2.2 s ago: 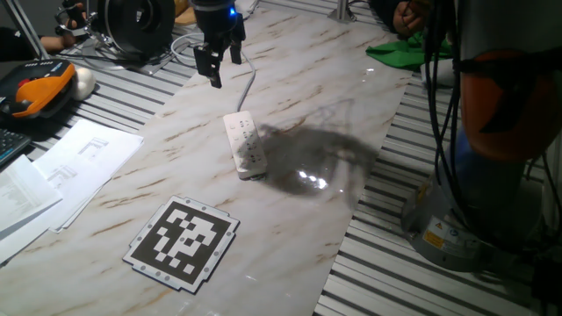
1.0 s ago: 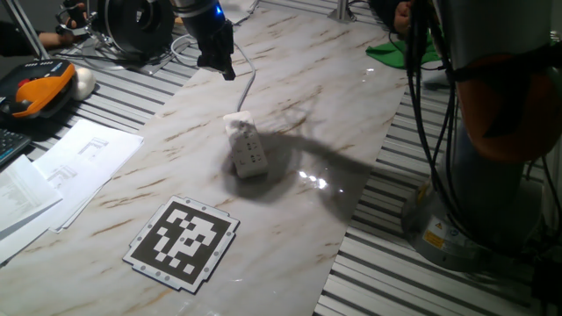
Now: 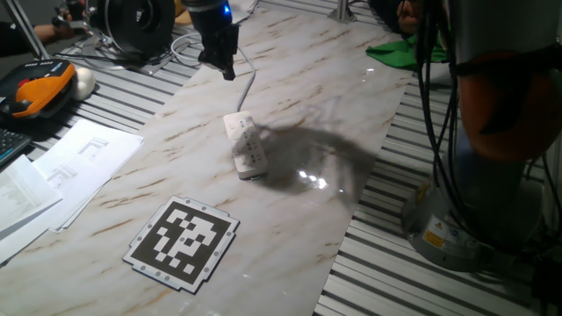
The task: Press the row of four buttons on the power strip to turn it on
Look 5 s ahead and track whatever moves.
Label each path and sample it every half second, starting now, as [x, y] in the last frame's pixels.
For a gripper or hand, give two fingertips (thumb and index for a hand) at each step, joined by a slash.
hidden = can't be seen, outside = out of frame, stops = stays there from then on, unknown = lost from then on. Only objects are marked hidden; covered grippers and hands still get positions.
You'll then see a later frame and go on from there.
black two-finger gripper: [227, 79]/[230, 78] [227, 80]/[231, 78] [226, 81]/[230, 79] [217, 86]/[227, 82] [205, 97]/[230, 90] [202, 103]/[233, 97] [202, 107]/[233, 101] [202, 111]/[234, 105] [200, 120]/[231, 115] [200, 128]/[231, 123] [203, 130]/[233, 126]
human hand on the left: [70, 18]/[76, 4] [56, 11]/[62, 5] [51, 4]/[59, 2] [50, 6]/[58, 2] [50, 12]/[59, 7] [50, 13]/[59, 9] [49, 11]/[58, 7] [47, 9]/[56, 4] [49, 14]/[58, 10] [50, 18]/[60, 15] [51, 20]/[61, 18]

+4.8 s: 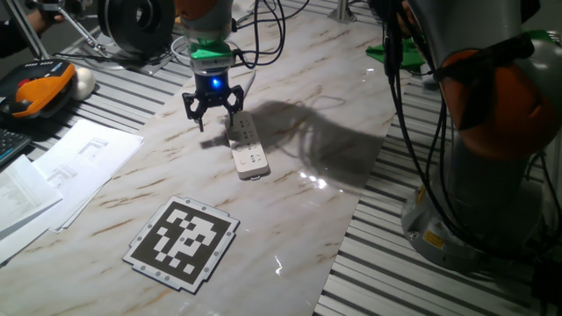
black two-finger gripper: [202, 131]/[232, 126] [204, 130]/[234, 126] [203, 131]/[234, 127] [203, 132]/[234, 128] [203, 131]/[234, 128] [204, 131]/[235, 127] [206, 140]/[237, 136] [206, 144]/[237, 140] stops

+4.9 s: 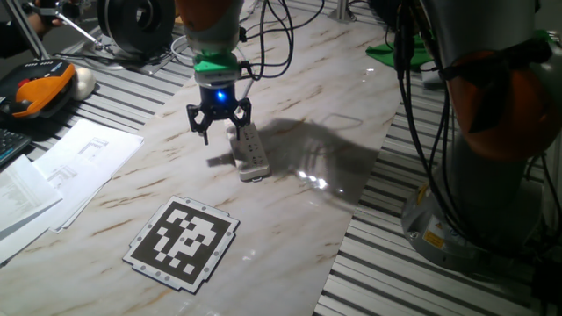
black two-finger gripper: [206, 144]/[238, 140] [209, 149]/[240, 146] [210, 154]/[241, 150] [210, 156]/[241, 153] [208, 157]/[240, 154] [209, 152]/[241, 148] [206, 142]/[239, 138] [207, 149]/[242, 145] [208, 155]/[246, 152] [209, 162]/[249, 159] [209, 165]/[248, 163]

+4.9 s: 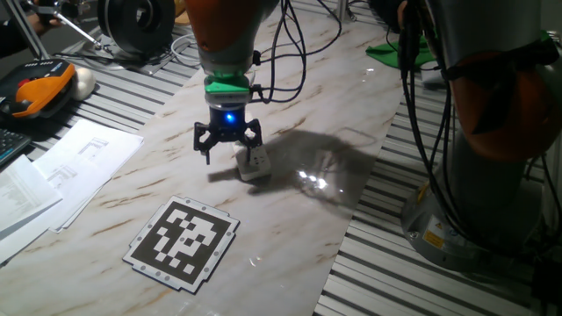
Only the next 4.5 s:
black two-finger gripper: [208, 164]/[249, 162] [212, 167]/[246, 165] [213, 168]/[247, 167] [213, 169]/[247, 168] [213, 163]/[247, 160] [215, 145]/[244, 141] [223, 132]/[239, 128] [232, 126]/[237, 124] [236, 124]/[240, 123] [238, 124]/[241, 124]
human hand on the left: [49, 23]/[58, 21] [49, 24]/[58, 22] [49, 24]/[58, 22] [49, 24]/[59, 22] [48, 21]/[57, 18] [45, 11]/[54, 7] [41, 5]/[50, 2] outside outside outside

